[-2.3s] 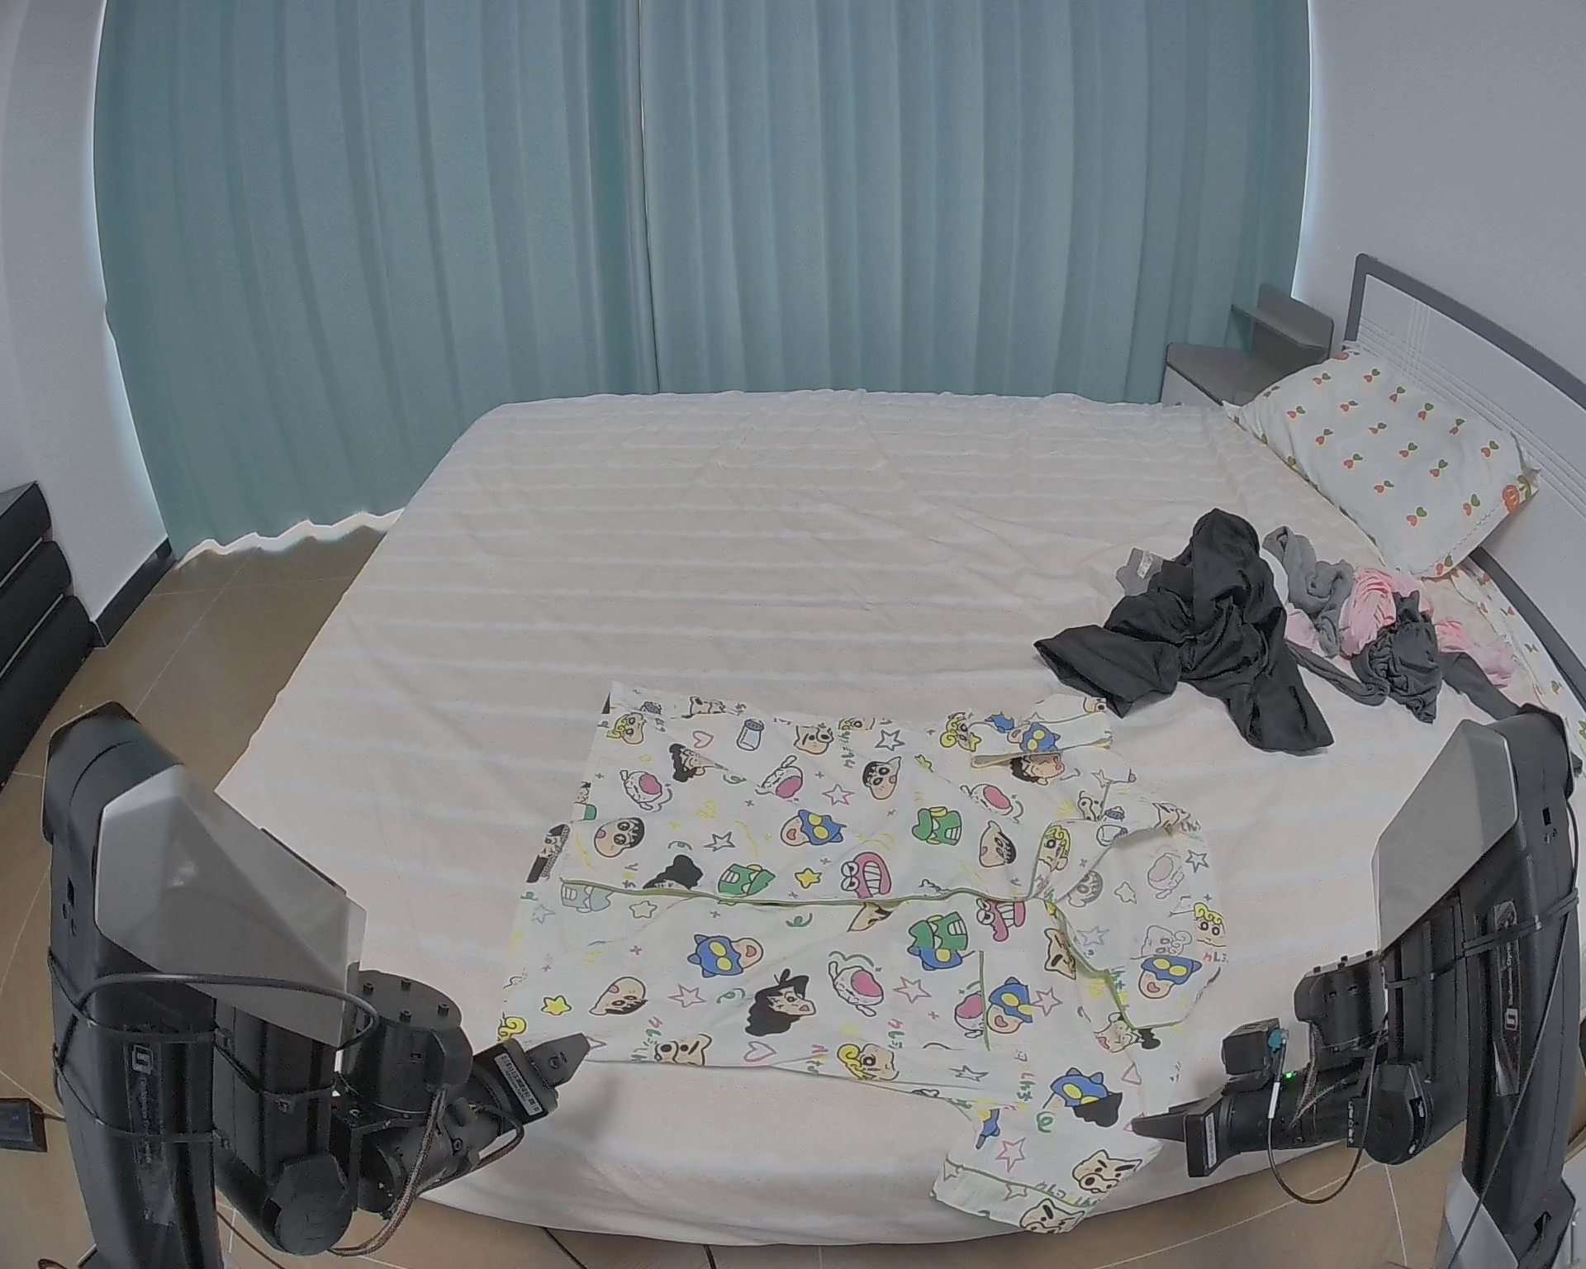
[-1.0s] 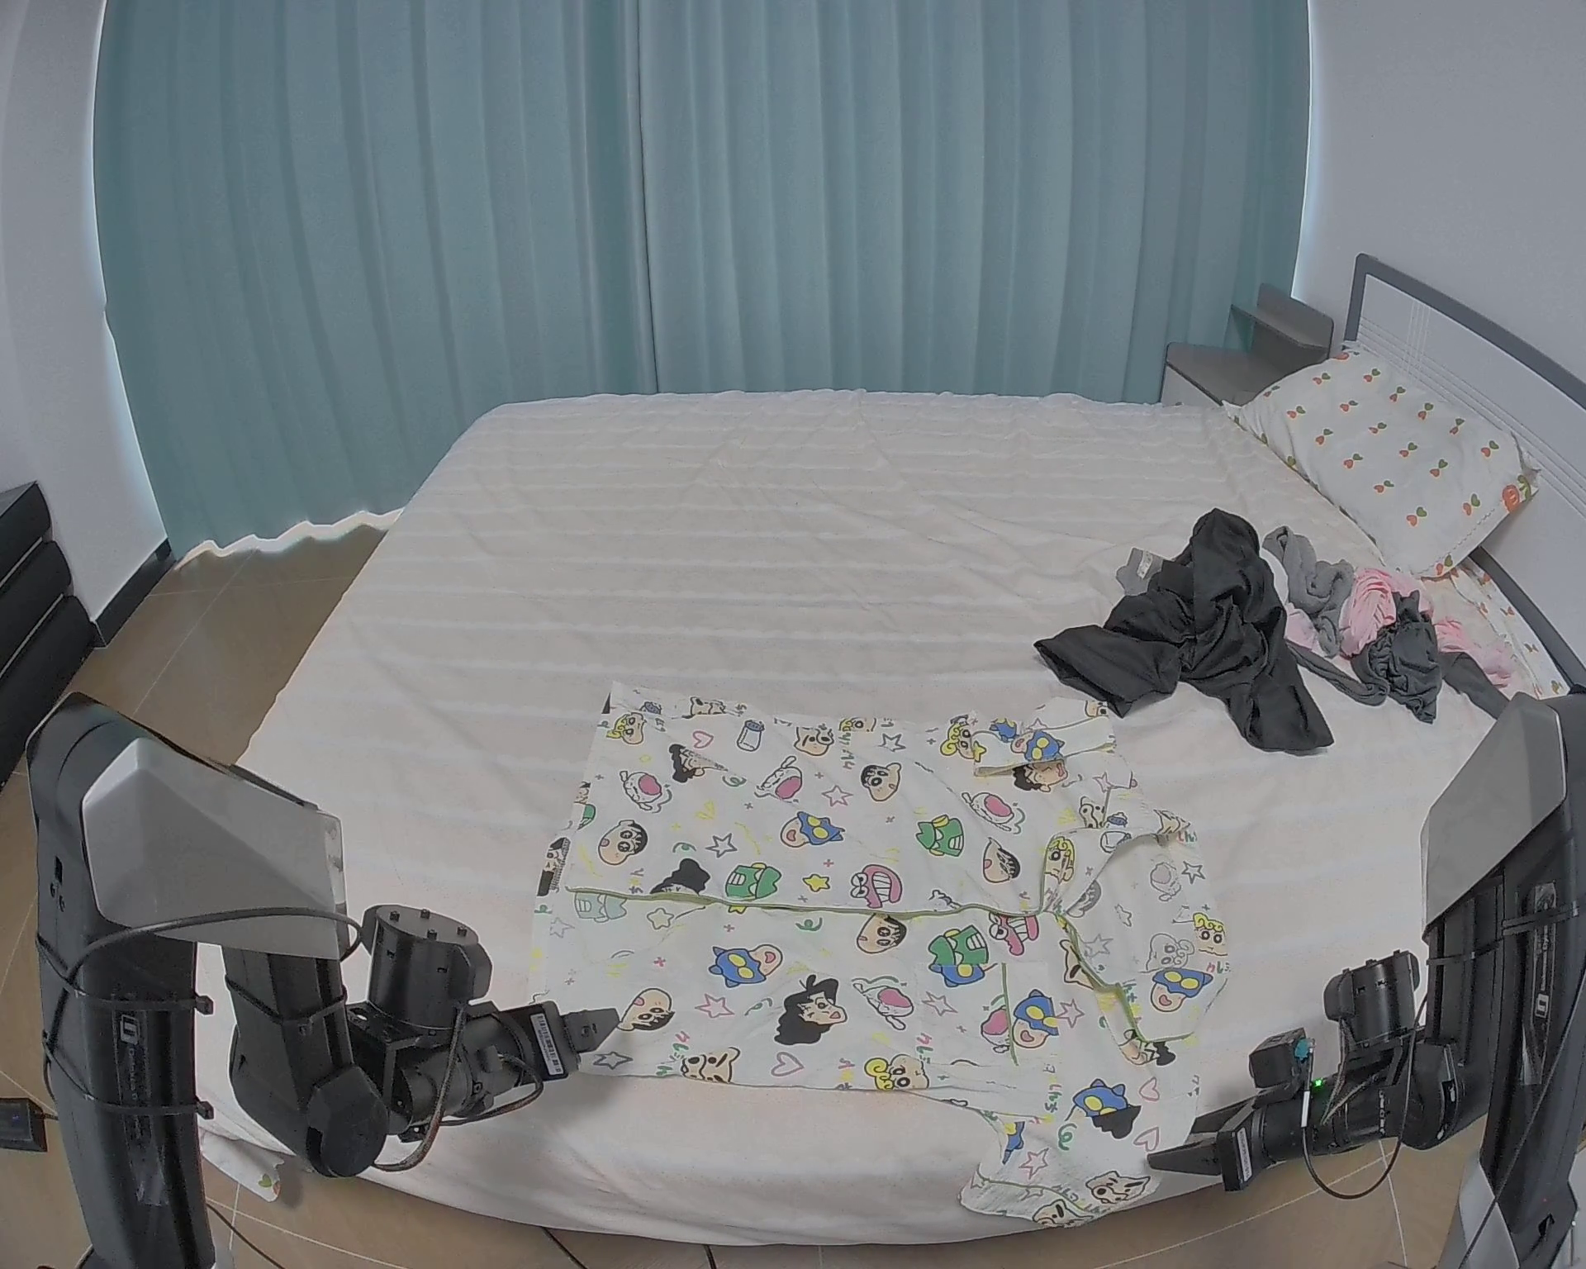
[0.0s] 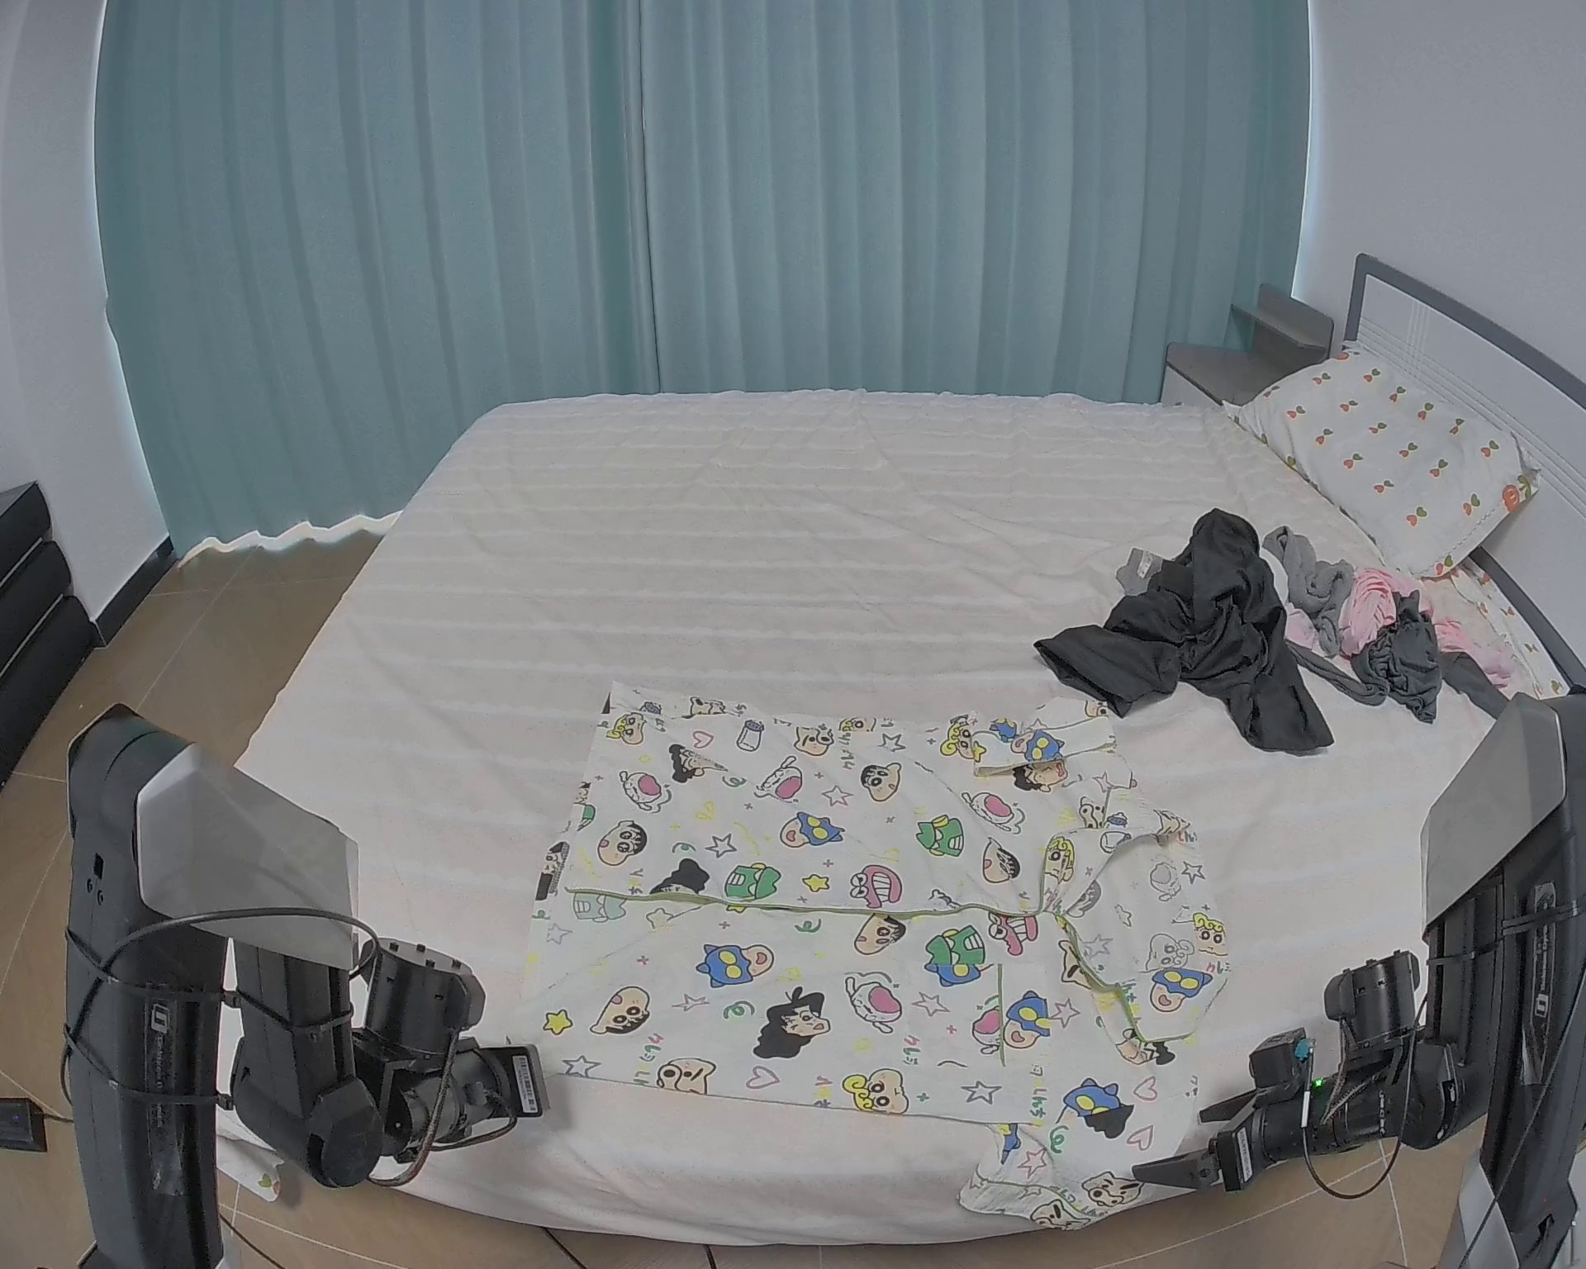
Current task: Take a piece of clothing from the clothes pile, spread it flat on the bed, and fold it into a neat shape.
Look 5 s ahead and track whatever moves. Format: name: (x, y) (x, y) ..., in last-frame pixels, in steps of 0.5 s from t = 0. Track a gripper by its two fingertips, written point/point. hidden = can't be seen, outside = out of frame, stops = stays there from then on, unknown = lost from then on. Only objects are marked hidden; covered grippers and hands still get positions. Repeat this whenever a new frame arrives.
white cartoon-print pajama shirt: (887, 924) (880, 929) (875, 932) (875, 954) (876, 986) (878, 1036) (880, 1066) stops
robot's left gripper: (510, 1070)/(514, 1070) (485, 1109)/(489, 1110) (428, 1098)/(534, 1094) (432, 1044)/(512, 988) (445, 1023)/(520, 961) (447, 1022)/(521, 959) (448, 1030)/(523, 967) stops
robot's right gripper: (1137, 1171)/(1204, 1118) (1139, 1174)/(1205, 1119) (1152, 1149)/(1219, 1094) (1204, 967)/(1274, 939) (1114, 739)/(1186, 778) (1006, 812)/(1074, 878) (1007, 790)/(1073, 857) (1017, 643)/(1073, 709) (1038, 668)/(1098, 723) (1104, 731)/(1161, 779) (1091, 768)/(1151, 809)

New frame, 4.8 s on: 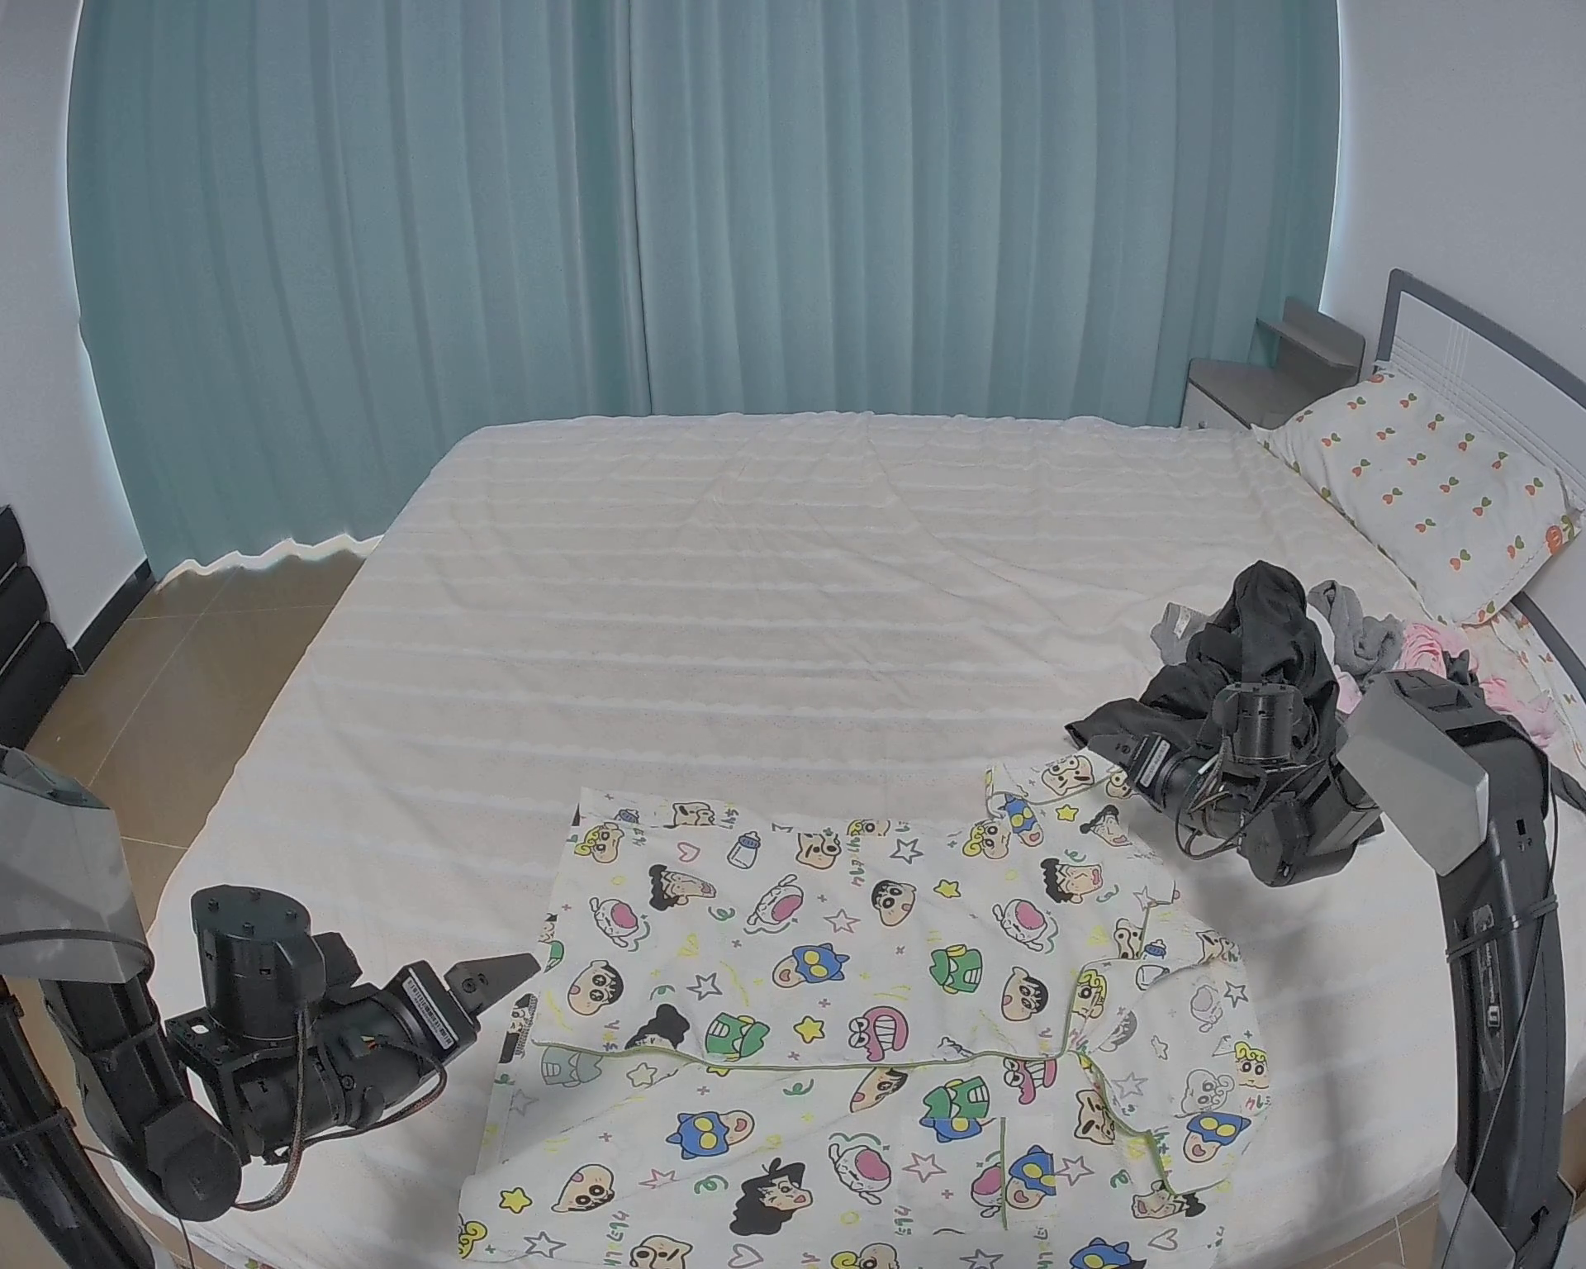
robot's left gripper: (457, 1032)/(532, 968) (458, 1036)/(533, 973) (461, 1032)/(535, 969) (462, 1036)/(537, 973) (463, 1036)/(537, 974) (466, 1046)/(532, 972) (471, 1103)/(561, 1056) (457, 1153)/(570, 1144) (502, 1184)/(619, 1180) (457, 1171)/(581, 1180) (498, 1215)/(619, 1215)
robot's right gripper: (1094, 751)/(1153, 794) (1088, 785)/(1150, 825) (1109, 782)/(1117, 787) (1124, 743)/(1127, 744) (1113, 725)/(1161, 754) (1123, 717)/(1187, 761) (1133, 805)/(1195, 854) (1125, 867)/(1183, 913) (1123, 877)/(1182, 922) (1121, 882)/(1180, 926) (1117, 892)/(1180, 932)

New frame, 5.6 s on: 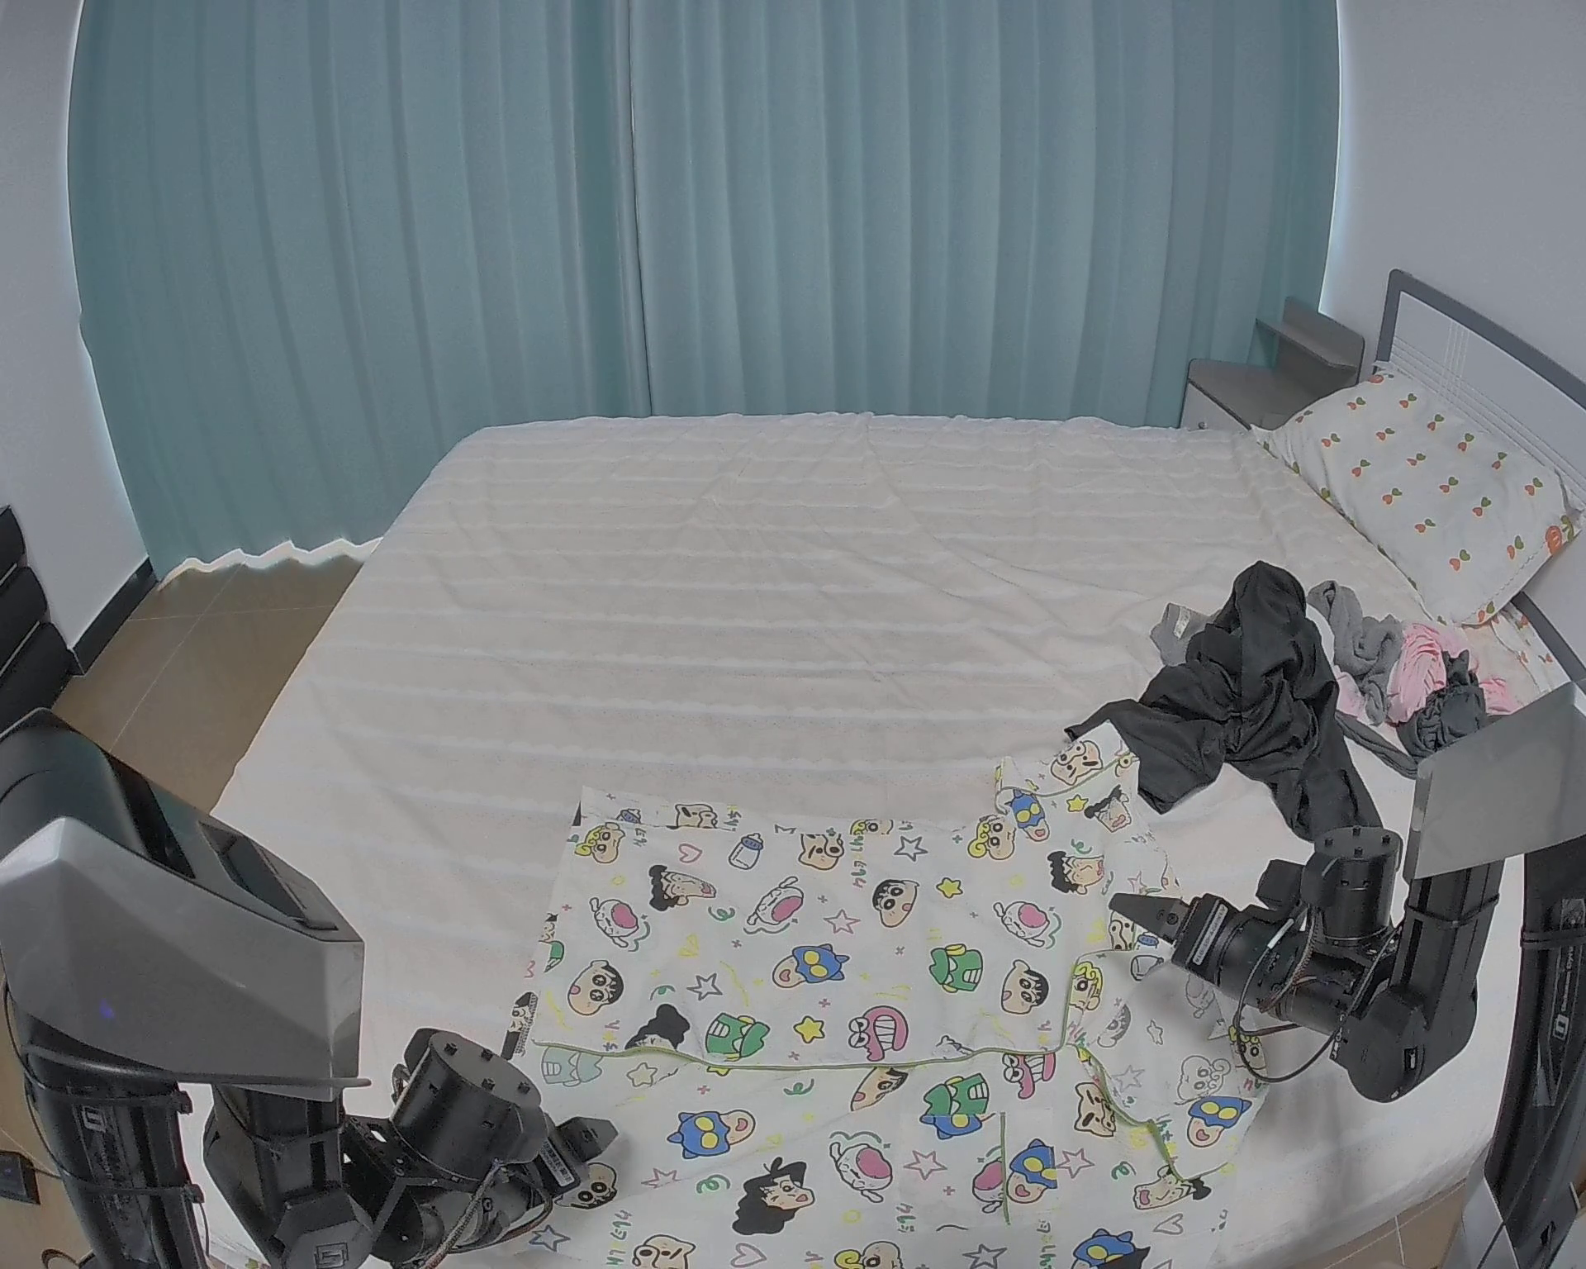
robot's left gripper: (500, 1180)/(599, 1129) (513, 1160)/(594, 1110) (533, 1115)/(537, 1113) (608, 1142)/(613, 1141) (685, 1233)/(690, 1234) (593, 1264)/outside (559, 1216)/(690, 1219) (486, 1172)/(600, 1145) (483, 1137)/(575, 1087) (471, 1127)/(574, 1102) (466, 1071)/(560, 1035)

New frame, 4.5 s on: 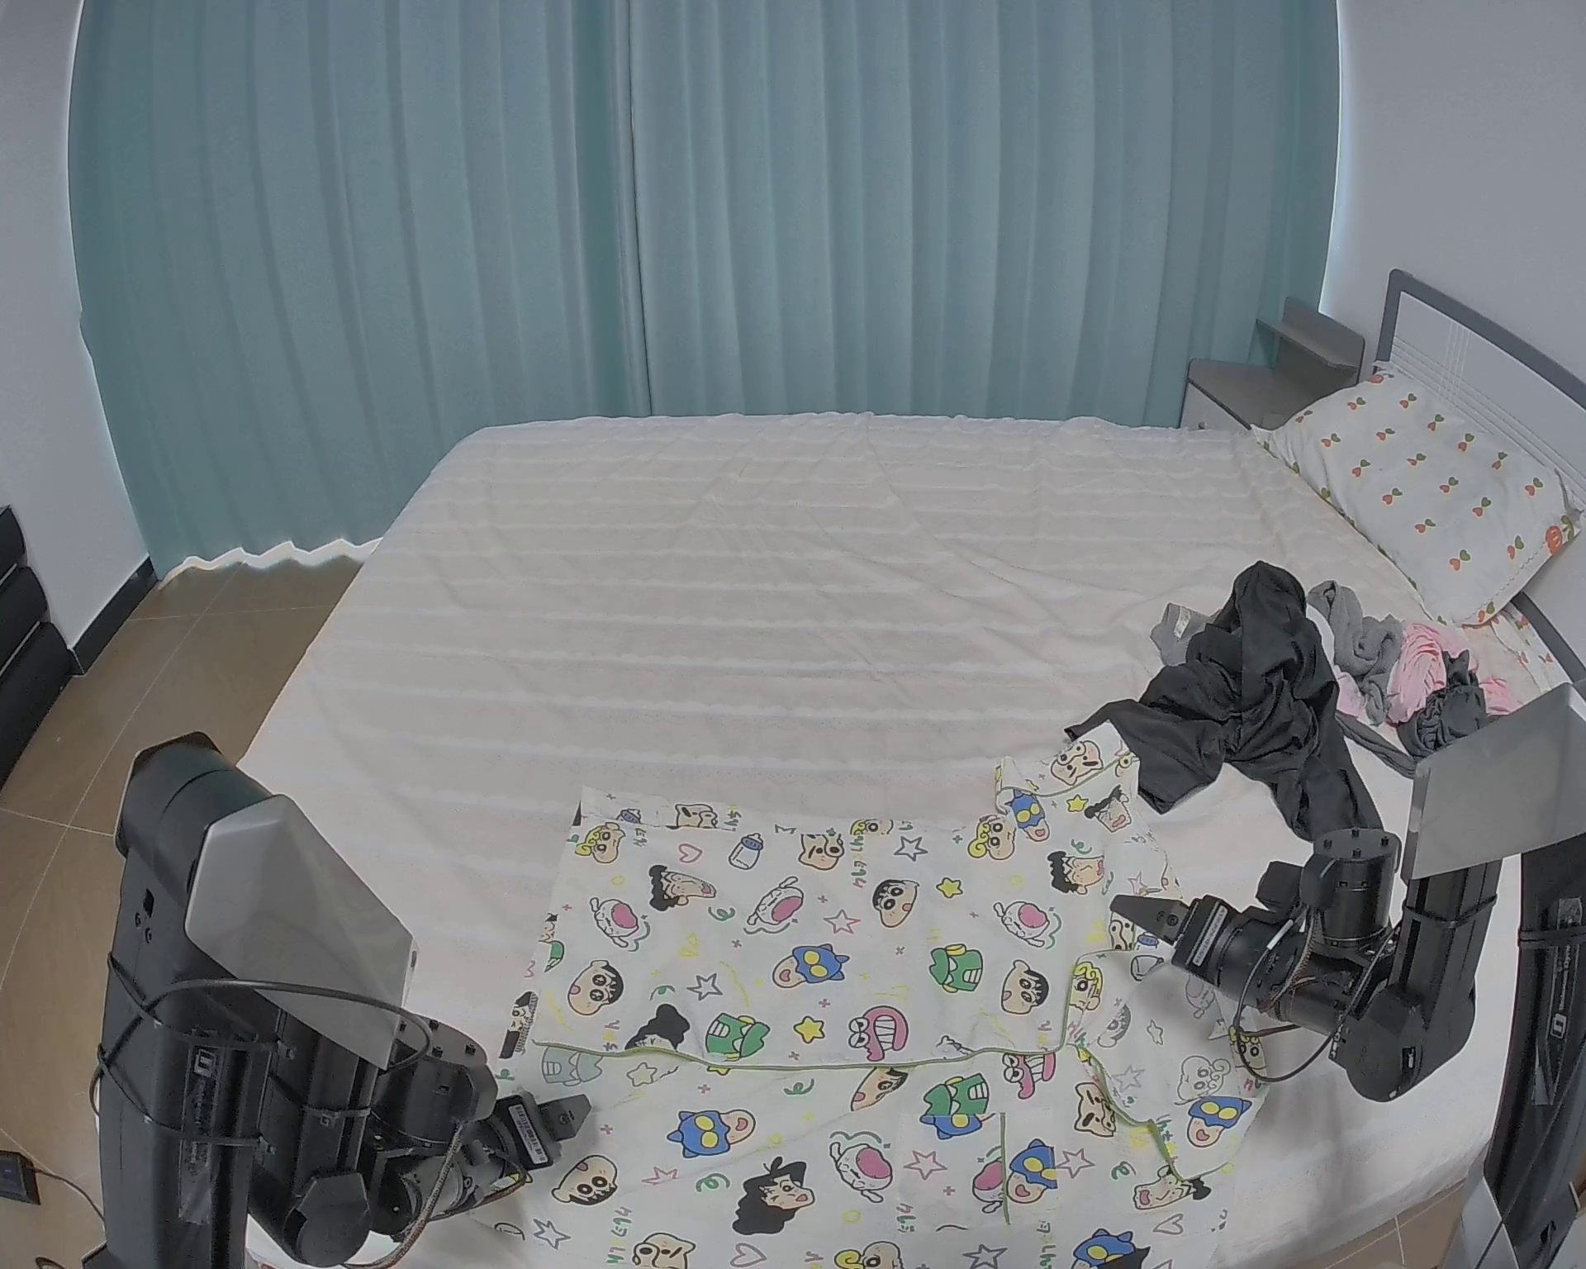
robot's left gripper: (471, 1127)/(574, 1102) (466, 1071)/(560, 1035) (510, 1064)/(611, 1056) (540, 1109)/(645, 1120) (599, 1166)/(697, 1185) (654, 1193)/(752, 1219) (641, 1193)/(741, 1212) (558, 1088)/(653, 1093) (527, 1101)/(629, 1120) (517, 1121)/(623, 1109) (489, 1096)/(586, 1058)

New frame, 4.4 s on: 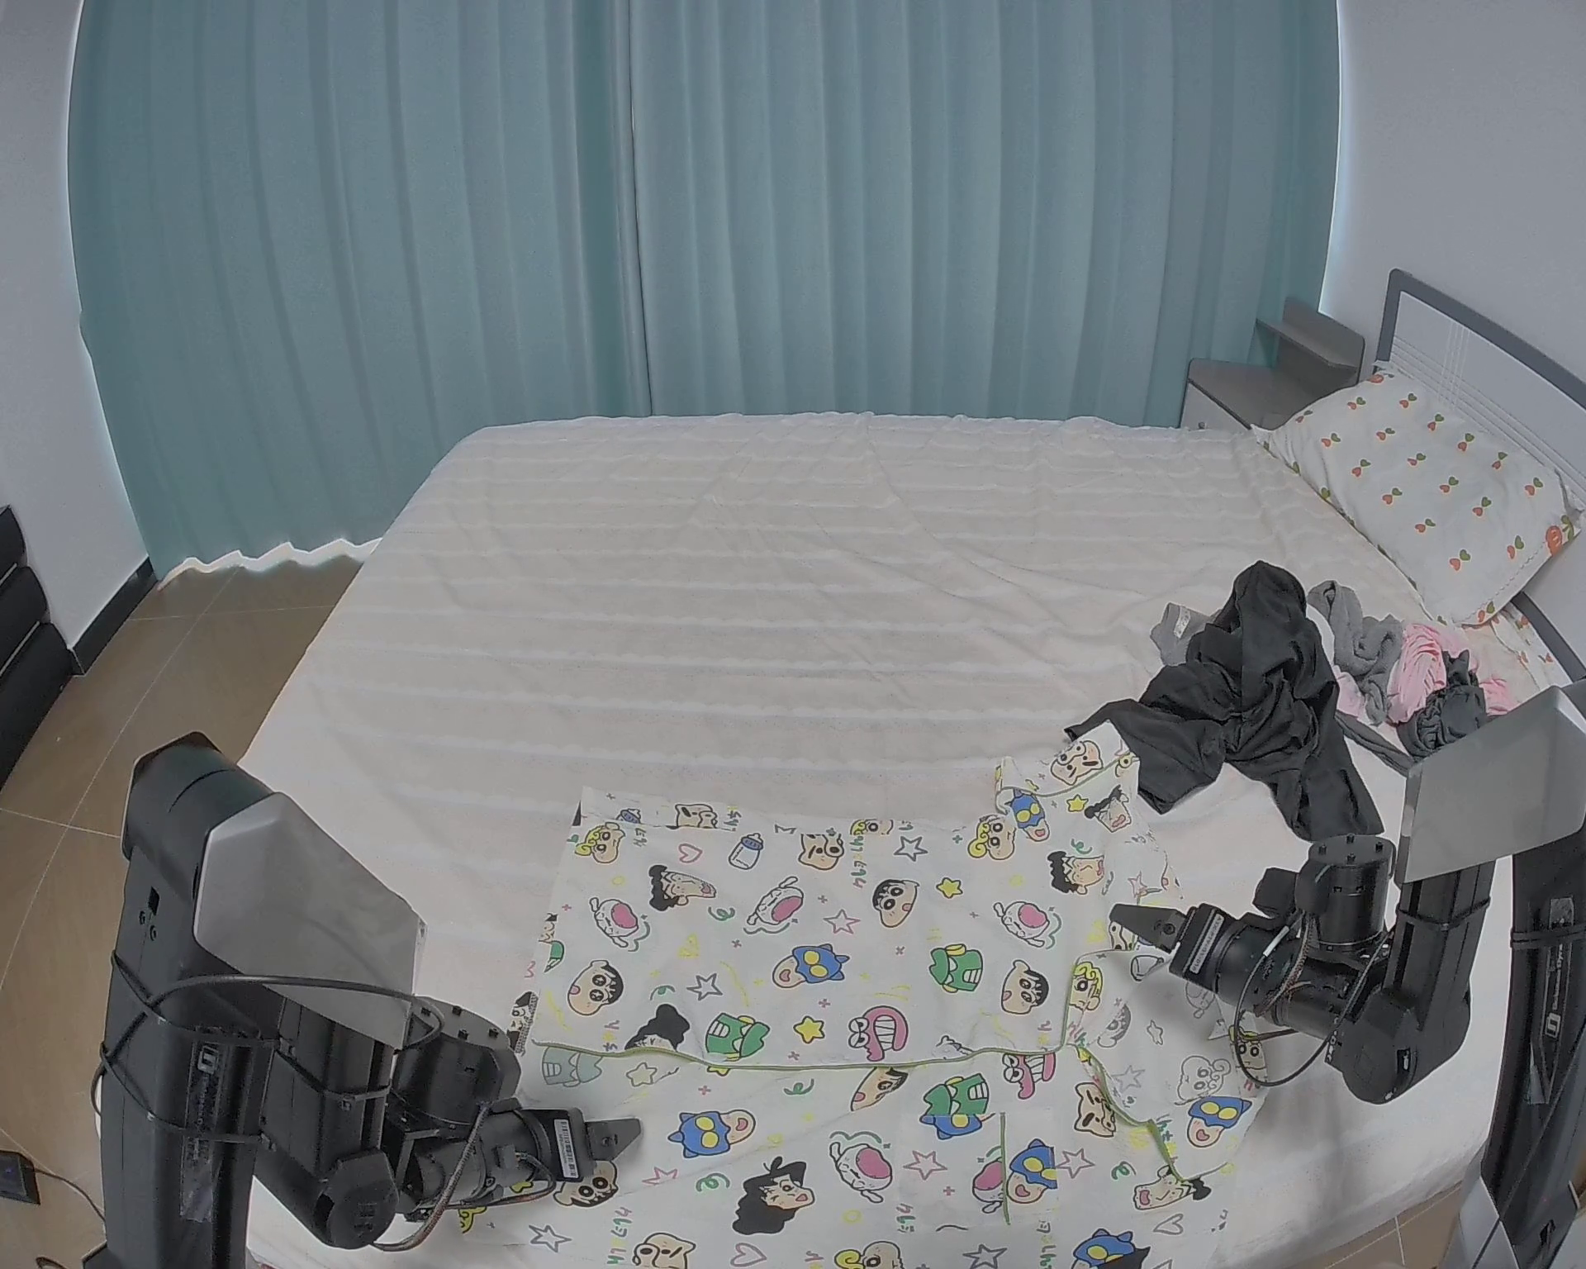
robot's left gripper: (519, 1124)/(626, 1122) (494, 1097)/(592, 1059) (483, 1121)/(593, 1105) (486, 1118)/(603, 1120) (476, 1139)/(596, 1164) (480, 1162)/(600, 1203) (498, 1170)/(619, 1214) (516, 1144)/(637, 1155) (502, 1178)/(616, 1162) (537, 1200)/(642, 1161) (546, 1197)/(644, 1146)

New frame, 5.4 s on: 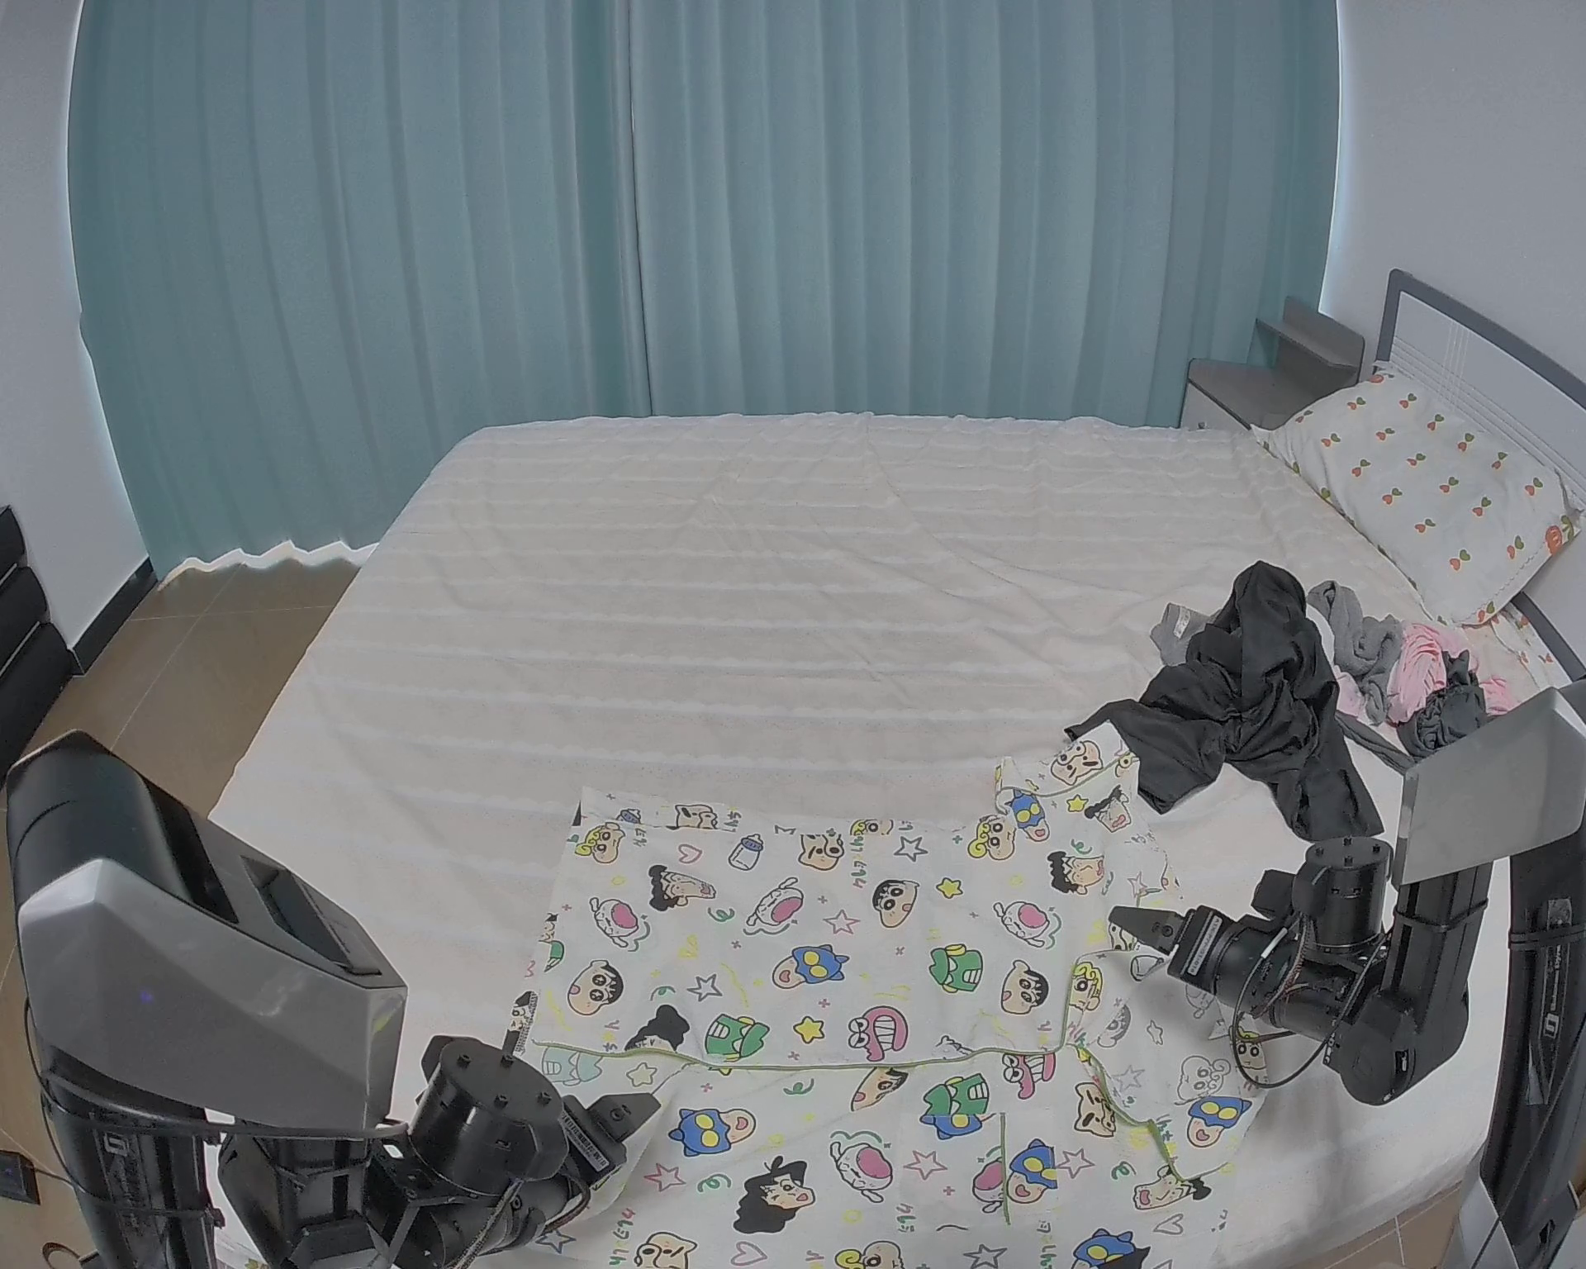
robot's left gripper: (560, 1169)/(645, 1101) (562, 1175)/(639, 1098) (564, 1170)/(642, 1094) (550, 1084)/(609, 991) (522, 1158)/(608, 1093) (499, 1190)/(599, 1142) (525, 1209)/(626, 1162) (566, 1165)/(652, 1094) (524, 1075)/(594, 991) (433, 1034)/(505, 955) (450, 1035)/(533, 969)

